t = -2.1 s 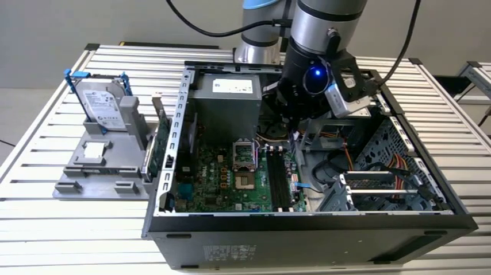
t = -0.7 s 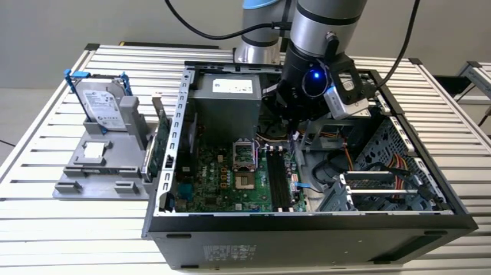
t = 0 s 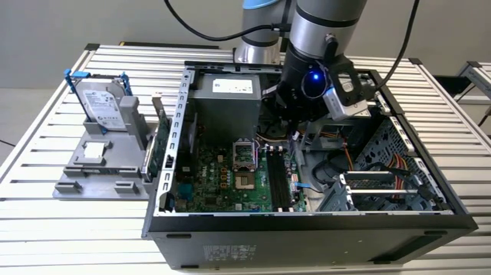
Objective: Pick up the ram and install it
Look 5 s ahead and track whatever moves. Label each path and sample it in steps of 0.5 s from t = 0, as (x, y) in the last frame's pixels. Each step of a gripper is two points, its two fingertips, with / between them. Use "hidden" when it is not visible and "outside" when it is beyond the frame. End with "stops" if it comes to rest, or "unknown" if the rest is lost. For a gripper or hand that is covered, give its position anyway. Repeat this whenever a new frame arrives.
RAM stick: (290, 145) (289, 148) (288, 149) (288, 151) (288, 152) (288, 153) (289, 155) (289, 157) (290, 159) stops
gripper: (290, 132)/(290, 132) (289, 135)/(289, 135) (289, 136)/(289, 136) (289, 136)/(289, 136) (288, 137)/(288, 137) (288, 139)/(288, 139) (289, 145)/(289, 145) (289, 148)/(289, 148) (289, 151)/(289, 151) stops

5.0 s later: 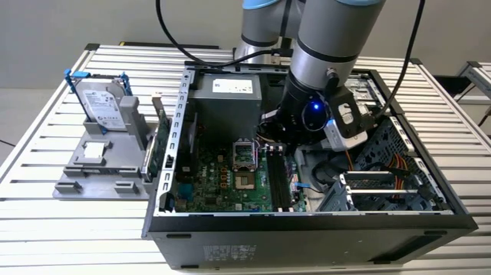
RAM stick: (290, 162) (291, 163) (292, 165) (292, 168) (291, 170) (291, 171) (291, 173) (290, 174) (290, 176) stops
gripper: (289, 153)/(289, 153) (290, 154)/(290, 154) (290, 157)/(290, 157) (290, 159)/(290, 159) (290, 162)/(290, 162) (290, 164)/(290, 164) (289, 166)/(289, 166) (289, 167)/(289, 167) (289, 169)/(289, 169) stops

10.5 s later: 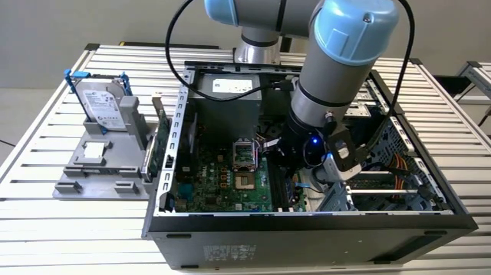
gripper: (288, 175)/(288, 175) (288, 175)/(288, 175) (288, 175)/(288, 175) (288, 176)/(288, 176) (288, 176)/(288, 176) (288, 176)/(288, 176) (288, 176)/(288, 176) (310, 173)/(268, 172) stops

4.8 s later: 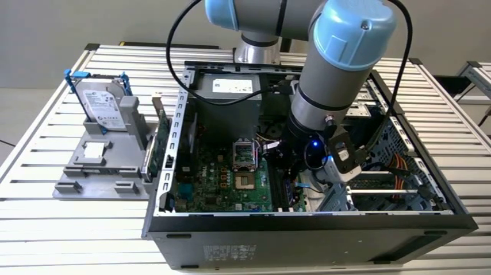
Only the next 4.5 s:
gripper: (310, 173)/(268, 173) (310, 173)/(268, 172) (312, 171)/(269, 170) (313, 169)/(270, 168) (314, 166)/(270, 165) (315, 164)/(271, 163) (292, 167)/(292, 167) stops

